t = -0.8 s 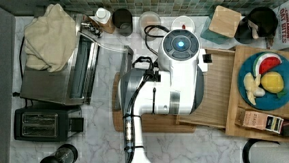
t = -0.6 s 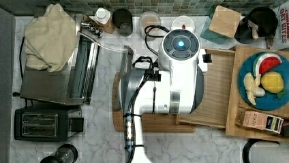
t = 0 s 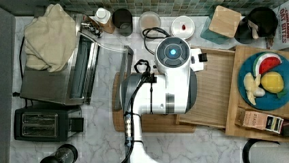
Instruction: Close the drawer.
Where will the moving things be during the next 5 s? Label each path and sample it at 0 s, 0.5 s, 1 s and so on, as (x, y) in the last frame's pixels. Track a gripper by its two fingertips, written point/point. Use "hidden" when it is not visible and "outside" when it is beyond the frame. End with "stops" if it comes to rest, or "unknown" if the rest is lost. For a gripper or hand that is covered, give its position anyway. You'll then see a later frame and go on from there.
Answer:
wooden drawer: (207, 86) (207, 86) (207, 86) (207, 86) (210, 87) (214, 87) (222, 88) (238, 90) (247, 90) stops
gripper: (173, 74)/(169, 72) (167, 71)/(163, 69) (160, 73)/(157, 72) (161, 76)/(158, 75) (167, 76)/(164, 76) (172, 77)/(168, 76) (181, 79)/(178, 78) (206, 83)/(203, 82) (216, 85)/(212, 84) stops

